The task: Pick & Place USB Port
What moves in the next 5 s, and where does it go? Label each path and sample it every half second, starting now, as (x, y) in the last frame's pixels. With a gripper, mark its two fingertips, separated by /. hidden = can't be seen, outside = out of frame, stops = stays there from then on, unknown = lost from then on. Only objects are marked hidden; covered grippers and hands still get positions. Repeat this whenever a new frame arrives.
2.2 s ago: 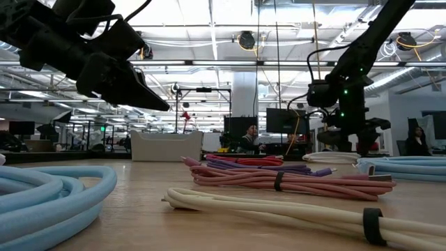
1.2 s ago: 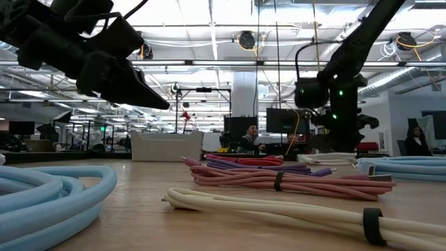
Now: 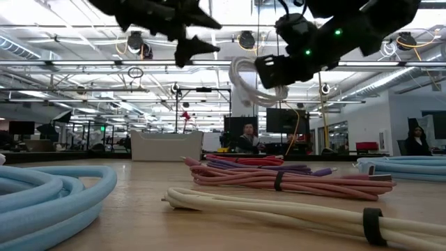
white coiled cable: (258, 82) (248, 80) (243, 78) (242, 80) (242, 81) (239, 82) (228, 82) (200, 83) (167, 96) (164, 90) (169, 100)
robot's left gripper: (221, 46)/(222, 25) (215, 65)/(220, 49) (225, 75)/(230, 58) (223, 62)/(226, 44) (223, 63)/(228, 47) (222, 65)/(228, 52) (230, 83)/(236, 73) (190, 76)/(191, 75) (176, 90)/(176, 90) (166, 84)/(166, 83) (165, 109)/(165, 108)
robot's right gripper: (273, 79)/(275, 79) (264, 70)/(266, 70) (259, 73)/(261, 72) (260, 72)/(262, 71) (257, 73)/(259, 72) (257, 74)/(259, 73) (254, 72)/(255, 72) (245, 50)/(257, 48) (250, 31)/(263, 28) (242, 30)/(255, 29) (242, 33)/(254, 32)

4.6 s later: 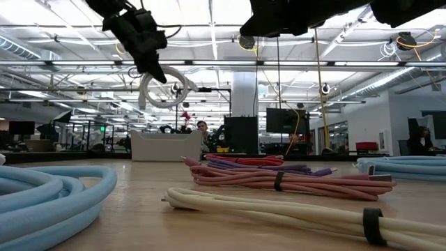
white coiled cable: (165, 87) (170, 104) (172, 114) (169, 124) (167, 135) (169, 135) (171, 131) (171, 132) (171, 134) (172, 135) (171, 126)
robot's left gripper: (167, 84)/(167, 83) (166, 112)/(166, 112) (175, 110)/(175, 109) (172, 128)/(172, 127) (172, 132)/(172, 131) (175, 133)/(175, 131) (175, 128)/(175, 127) (172, 125)/(172, 124) (176, 129)/(177, 128) (173, 126)/(174, 126) (177, 106)/(177, 106)

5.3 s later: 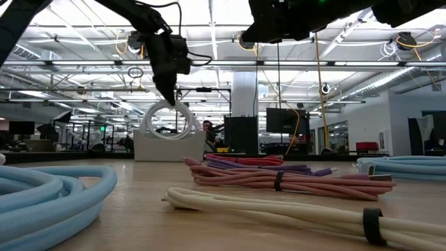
white coiled cable: (169, 120) (169, 125) (169, 132) (171, 137) (170, 142) stops
robot's left gripper: (175, 107)/(175, 106) (173, 110)/(173, 110) (174, 120)/(174, 119) (176, 121)/(176, 120) (172, 121)/(173, 122) (196, 106)/(196, 106) (205, 63)/(205, 63) (152, 37)/(152, 37) (146, 40)/(146, 40) (156, 63)/(155, 63) (156, 66)/(155, 66)
robot's right gripper: (243, 36)/(255, 35) (243, 36)/(255, 35) (243, 36)/(255, 35) (243, 36)/(255, 35) (243, 36)/(255, 35) (247, 41)/(259, 39) (264, 48)/(276, 44) (254, 54)/(266, 50) (249, 105)/(255, 107) (256, 147)/(261, 144) (239, 142)/(248, 142)

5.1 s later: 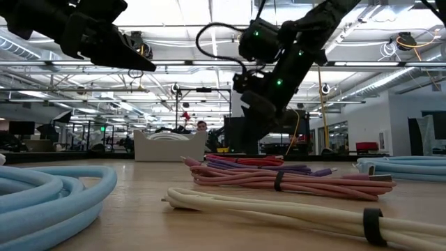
red bundled cable: (245, 161) (245, 161) (313, 130) (400, 91) hidden hidden hidden hidden hidden hidden hidden
robot's left gripper: (156, 66)/(155, 66) (155, 68)/(154, 68) (154, 68)/(154, 68) (154, 69)/(154, 69) (158, 80)/(157, 80) (163, 86)/(162, 86) (162, 86)/(162, 86) (162, 86)/(162, 86) (163, 86)/(162, 86) (164, 83)/(163, 83) (165, 83)/(165, 83)
robot's right gripper: (238, 146)/(247, 146) (245, 176)/(251, 174) (277, 138)/(278, 138) (394, 78)/(396, 78) outside outside outside outside (369, 45)/(378, 46) (342, 81)/(342, 78) outside/(441, 112)

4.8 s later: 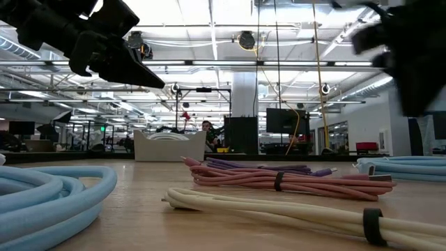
robot's right gripper: (424, 117)/(415, 115) (425, 124)/(417, 116) (327, 60)/(325, 52) (332, 17)/(335, 15) (354, 56)/(354, 57) (373, 115)/(370, 122) (416, 145)/(406, 149) (411, 164)/(402, 165) (413, 172)/(405, 171) (397, 152)/(390, 153) (414, 178)/(405, 175)

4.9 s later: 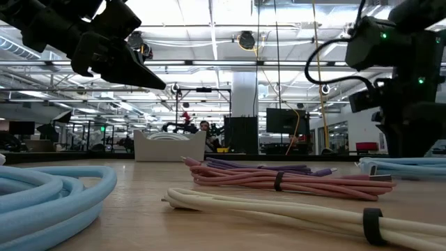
light blue coiled cable: (413, 168) (384, 165) (310, 126) (250, 98) (234, 90) (231, 89) (203, 96) (189, 97) (179, 97) (171, 101) (169, 119)
robot's left gripper: (165, 84)/(164, 84) (167, 80)/(167, 80) (176, 74)/(177, 74) (200, 47)/(199, 39) (213, 70)/(216, 58) (222, 81)/(224, 69) (198, 91)/(199, 90) (181, 94)/(182, 93) (167, 89)/(167, 87) (165, 92)/(165, 90) (167, 114)/(167, 112)
robot's right gripper: (410, 171)/(401, 168) (382, 172)/(382, 171) (290, 85)/(292, 84) (256, 91)/(258, 90) (241, 70)/(242, 67) (238, 71)/(240, 69) (231, 50)/(239, 41) (247, 22)/(255, 15) (247, 24)/(254, 17) (243, 21)/(251, 15) (239, 17)/(246, 12)

